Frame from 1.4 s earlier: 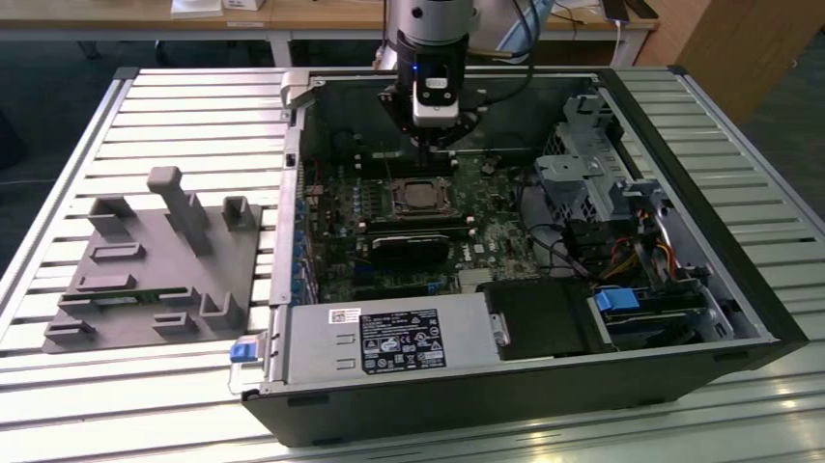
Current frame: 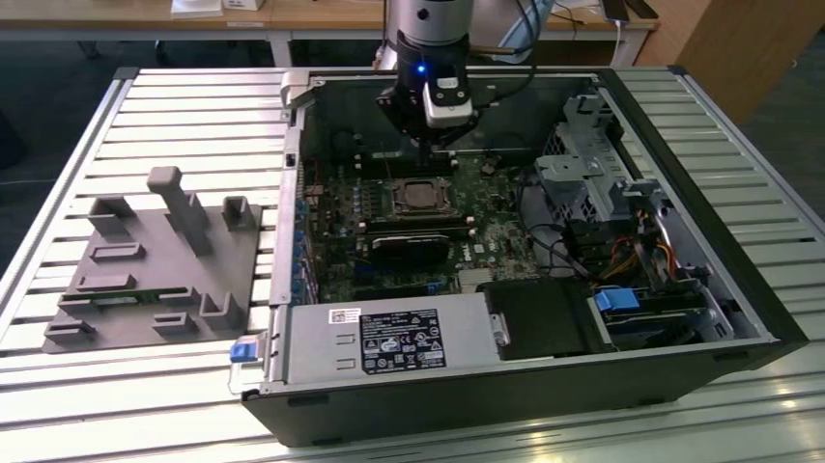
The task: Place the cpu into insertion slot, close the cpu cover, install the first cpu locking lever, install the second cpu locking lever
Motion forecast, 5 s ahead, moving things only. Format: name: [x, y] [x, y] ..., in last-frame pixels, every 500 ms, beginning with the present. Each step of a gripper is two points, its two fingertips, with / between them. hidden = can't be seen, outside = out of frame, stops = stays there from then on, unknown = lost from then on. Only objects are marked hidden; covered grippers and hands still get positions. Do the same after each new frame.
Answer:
gripper: [425, 169]/[425, 169] [425, 168]/[425, 168] [425, 168]/[425, 168] [425, 168]/[425, 168] [425, 168]/[425, 168] [425, 167]/[425, 167] [419, 168]/[418, 168] [410, 168]/[410, 168] [404, 169]/[404, 169] [397, 169]/[397, 169] [390, 169]/[389, 169]

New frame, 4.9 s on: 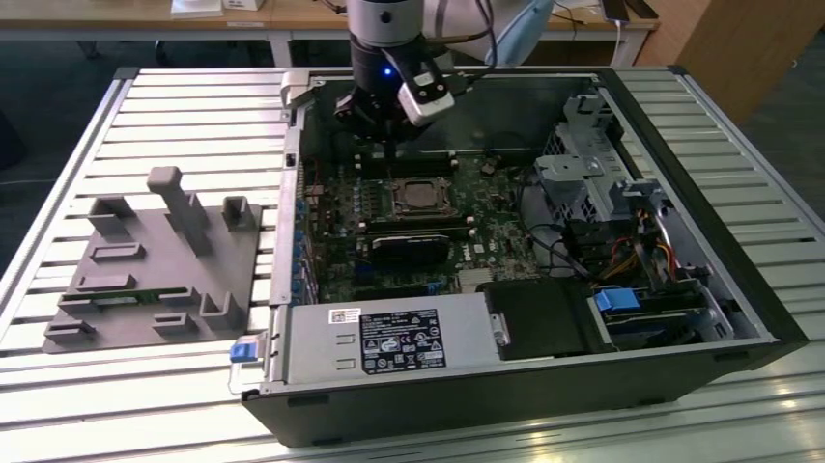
metal CPU locking lever: [387, 165] [387, 165] [387, 165] [387, 165] [387, 165] [387, 165] [389, 164] [394, 164] [402, 166] [412, 170] [412, 170]
gripper: [391, 169]/[391, 169] [384, 169]/[384, 169] [378, 169]/[378, 169] [374, 167]/[374, 167] [374, 163]/[374, 163] [375, 162]/[375, 162] [381, 162]/[380, 162] [388, 161]/[388, 161] [398, 161]/[397, 161] stops

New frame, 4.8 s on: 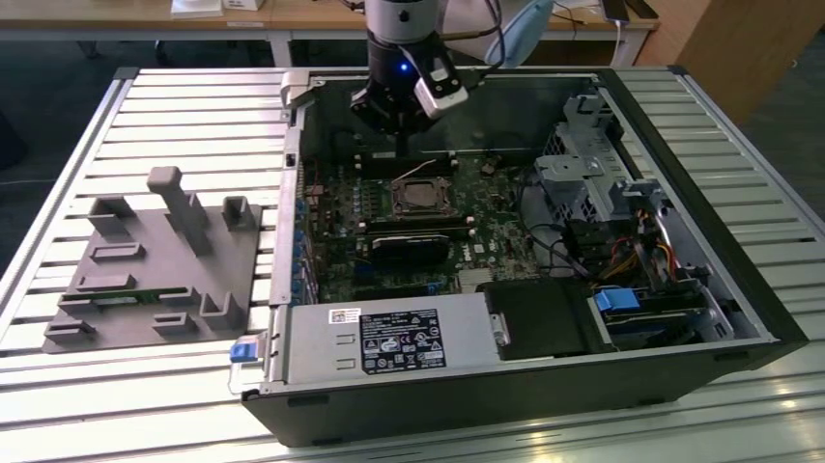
gripper: [402, 159]/[401, 159] [401, 160]/[401, 160] [405, 161]/[405, 161] [409, 162]/[408, 162] [412, 164]/[411, 164] [413, 166]/[413, 166] [415, 168]/[414, 168] stops

